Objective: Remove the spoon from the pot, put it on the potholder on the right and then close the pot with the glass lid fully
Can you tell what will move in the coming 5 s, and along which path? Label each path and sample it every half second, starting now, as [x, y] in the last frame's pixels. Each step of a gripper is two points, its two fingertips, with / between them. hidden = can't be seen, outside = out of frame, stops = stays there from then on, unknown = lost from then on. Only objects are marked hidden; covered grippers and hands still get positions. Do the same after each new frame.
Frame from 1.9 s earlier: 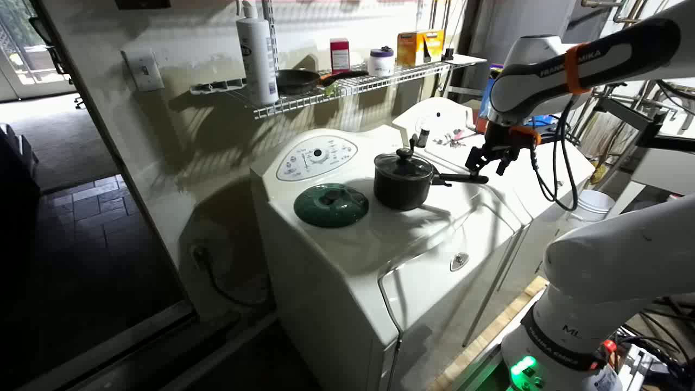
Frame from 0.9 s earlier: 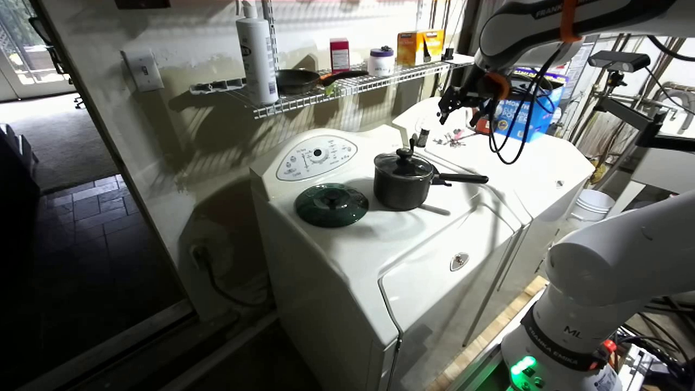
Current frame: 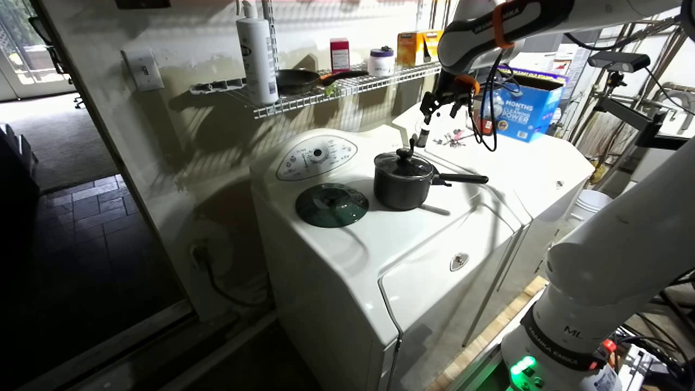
metal spoon with black handle: [410, 161] [410, 161] [410, 161] [410, 161] [410, 161] [410, 161] [410, 160] [410, 157] [410, 152] [410, 146] [410, 146]
gripper: [452, 116]/[428, 123] [449, 124]/[428, 133] [438, 129]/[423, 140] [429, 130]/[416, 140] [421, 137]/[413, 143] [413, 143]/[412, 144] [412, 141]/[412, 141] [412, 138]/[412, 138] [412, 133]/[412, 133] [412, 127]/[412, 128] [412, 127]/[412, 127]

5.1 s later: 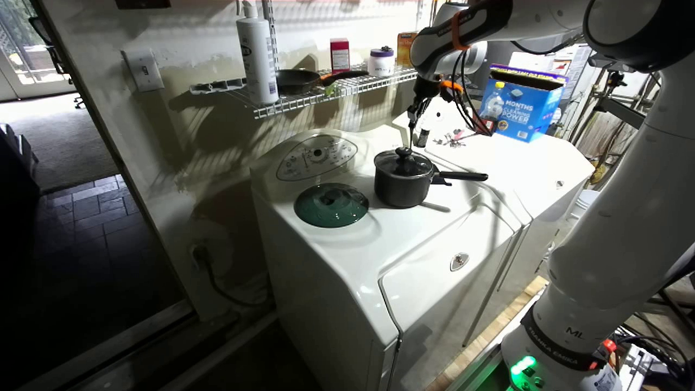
metal spoon with black handle: [410, 146] [411, 143] [412, 138] [413, 133] [414, 128] [419, 123] [425, 124] [432, 127] [430, 132] [426, 137] [422, 142]
gripper: [412, 127]/[412, 127] [413, 124]/[412, 124] [414, 119]/[413, 119] [415, 114]/[415, 114] [417, 109]/[417, 109] [423, 102]/[422, 103] [432, 100]/[431, 100] [443, 108]/[443, 108] [444, 114]/[443, 113] [439, 117]/[438, 117] [432, 126]/[431, 126]

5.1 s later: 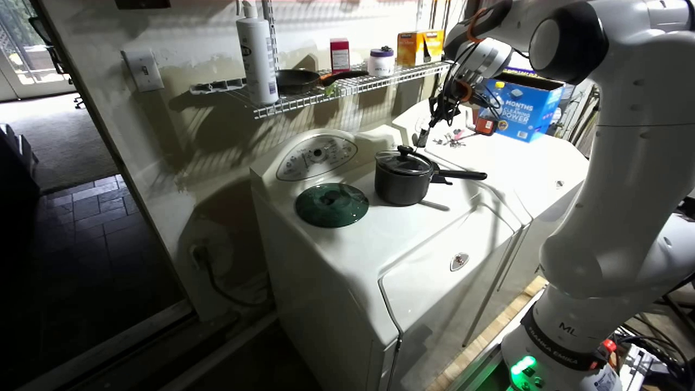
gripper: [432, 127]/[431, 126] [435, 132]/[434, 131] [435, 138]/[434, 138] [434, 137]/[433, 137] [432, 139]/[431, 138] [432, 140]/[430, 139] [439, 139]/[426, 134] [444, 137]/[425, 131] [450, 124]/[430, 120] [451, 122]/[431, 122] [439, 137]/[421, 139]

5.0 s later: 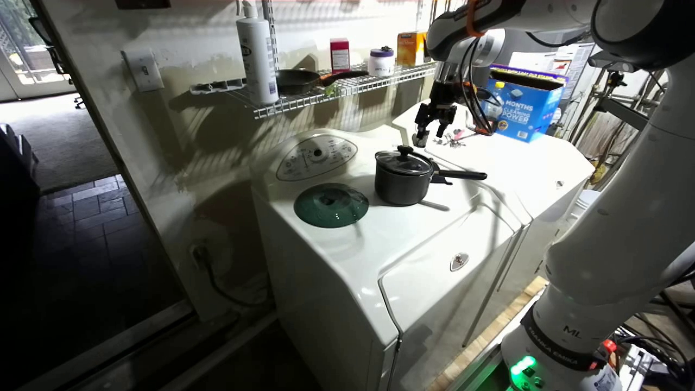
gripper: [439, 137]/[421, 139] [424, 144]/[408, 146] [417, 143]/[402, 146] [414, 146]/[399, 149] [410, 150]/[398, 153] stops

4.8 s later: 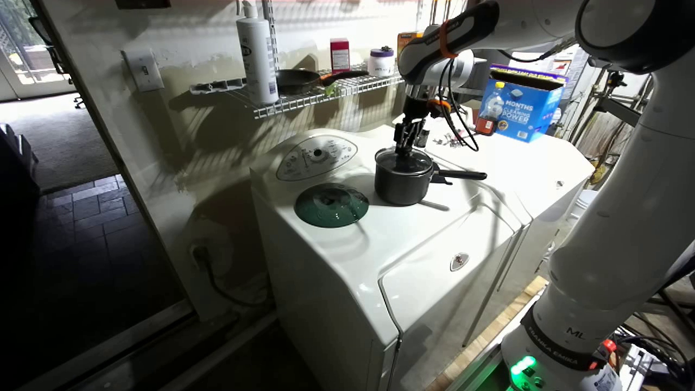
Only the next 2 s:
gripper: [408, 149]/[399, 153] [409, 149]/[400, 154] [410, 151]/[401, 155] [414, 139]/[400, 145] [426, 112]/[409, 119]

